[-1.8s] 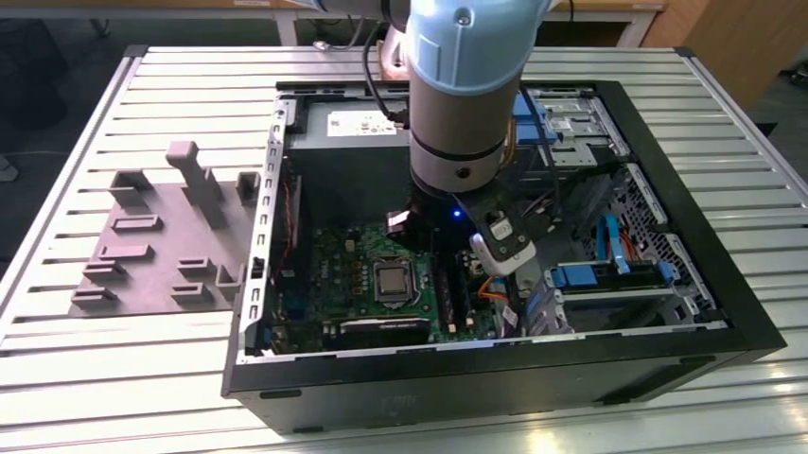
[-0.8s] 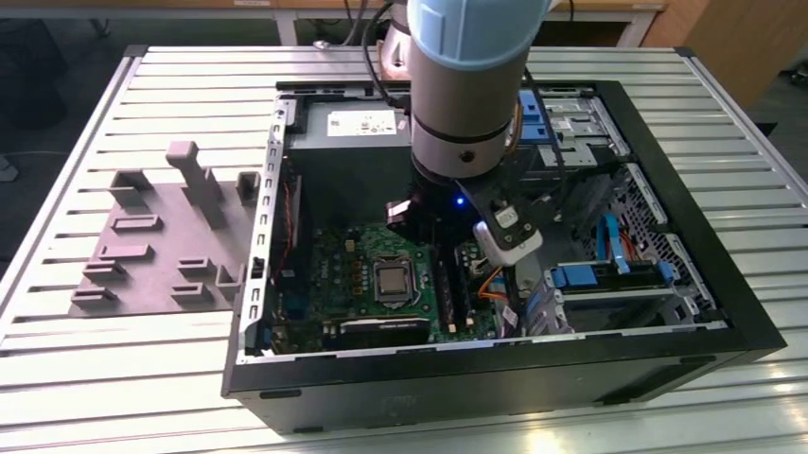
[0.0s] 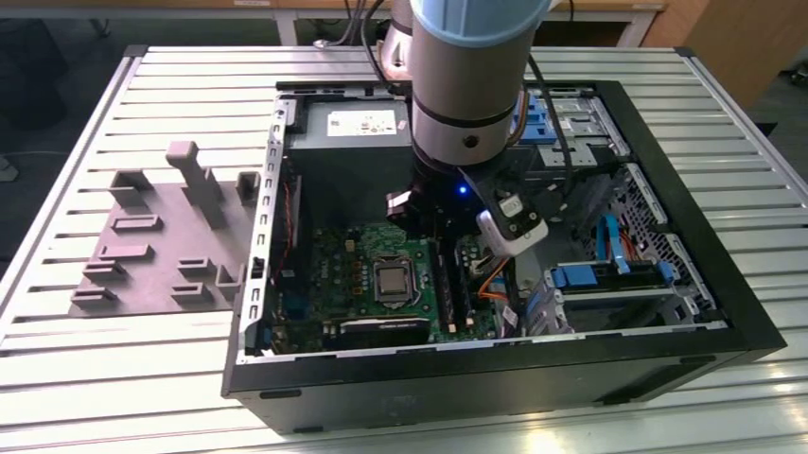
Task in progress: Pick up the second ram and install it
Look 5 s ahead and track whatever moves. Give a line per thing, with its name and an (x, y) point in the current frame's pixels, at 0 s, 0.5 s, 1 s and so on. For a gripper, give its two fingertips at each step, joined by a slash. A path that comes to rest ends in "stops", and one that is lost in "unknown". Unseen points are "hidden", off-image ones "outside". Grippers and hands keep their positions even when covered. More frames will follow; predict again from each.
gripper: (450, 252)/(442, 252) (450, 252)/(442, 252) (446, 252)/(446, 252) (446, 252)/(446, 252) (446, 252)/(446, 252) (446, 251)/(446, 251) (446, 247)/(445, 247) (445, 242)/(444, 242) (444, 236)/(443, 236) (443, 230)/(442, 230) (442, 225)/(441, 225)

